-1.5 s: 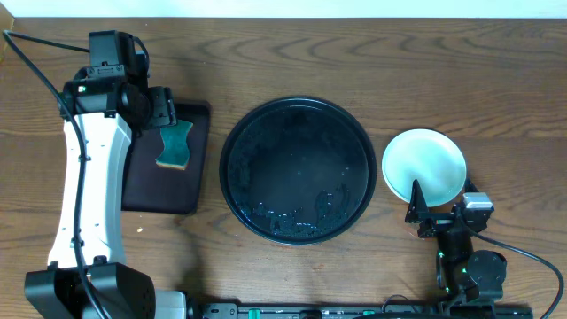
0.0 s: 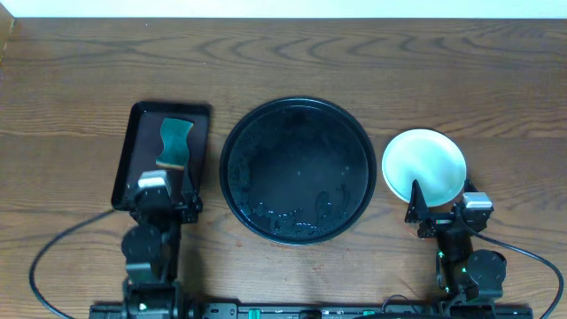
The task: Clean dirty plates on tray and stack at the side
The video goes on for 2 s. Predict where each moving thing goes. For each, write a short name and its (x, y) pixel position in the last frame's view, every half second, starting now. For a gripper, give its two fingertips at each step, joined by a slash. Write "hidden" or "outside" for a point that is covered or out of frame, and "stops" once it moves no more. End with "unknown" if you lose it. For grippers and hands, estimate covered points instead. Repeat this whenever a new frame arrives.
robot's left gripper: (150, 172)/(186, 168) (155, 185)/(190, 182) stops

